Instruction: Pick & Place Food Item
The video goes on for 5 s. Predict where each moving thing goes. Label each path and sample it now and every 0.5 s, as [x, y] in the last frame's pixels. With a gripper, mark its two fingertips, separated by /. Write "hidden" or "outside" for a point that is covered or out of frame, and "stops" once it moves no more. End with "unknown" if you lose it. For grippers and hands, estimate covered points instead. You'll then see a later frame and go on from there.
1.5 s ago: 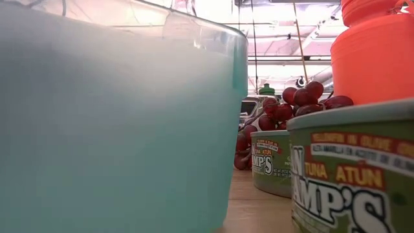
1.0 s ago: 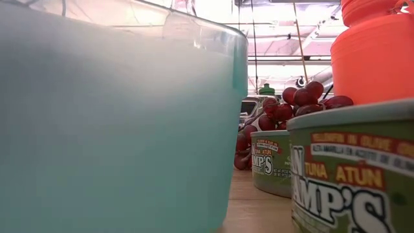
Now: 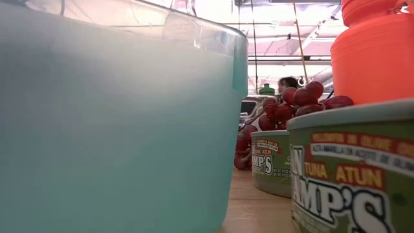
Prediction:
orange water bottle: [378, 84] [378, 84] [378, 84] [379, 84] [379, 84] [378, 84] [373, 77] [341, 25] [304, 31] [278, 62] [271, 95]
bunch of red grapes: [291, 127] [291, 127] [291, 127] [291, 127] [291, 127] [291, 127] [290, 126] [280, 138] [277, 142] stops
right gripper: outside outside [336, 20]/[409, 8] [336, 24]/[408, 9] [328, 31]/[403, 12] [324, 32]/[397, 12] [328, 20]/[393, 3] outside outside [266, 34]/[275, 36] [259, 67]/[268, 69]

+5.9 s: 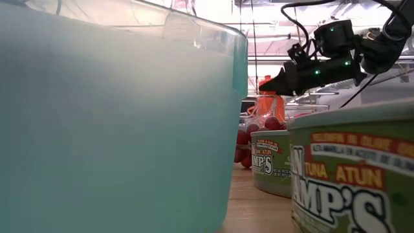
right gripper: [258, 88]/[267, 88] [259, 61]/[267, 68] outside outside outside outside outside outside outside outside outside

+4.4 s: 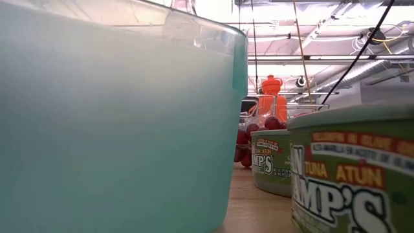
green tuna can: [293, 163] [293, 163] [290, 163] [289, 163] [289, 163] [287, 163] [283, 163] [280, 163] stops
black slotted spatula: hidden hidden hidden [413, 32] [408, 38] [404, 39] [401, 38] [399, 37] [395, 28] [392, 27] hidden

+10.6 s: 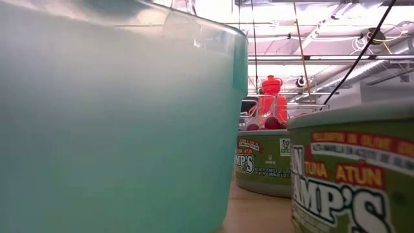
translucent teal bin: [113, 123] [113, 123] [113, 123] [108, 124] [103, 124] [98, 125] stops
left gripper: outside outside outside outside outside [44, 145]/[63, 141] [39, 139]/[68, 136] [32, 123]/[67, 121] [26, 104]/[61, 104] outside outside

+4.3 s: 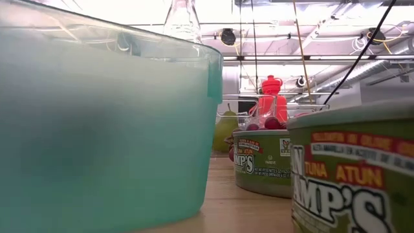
left gripper: outside outside outside outside outside outside outside [19, 74]/[39, 71] [81, 110]/[100, 107] [103, 116]/[123, 113] [103, 133]/[133, 129]

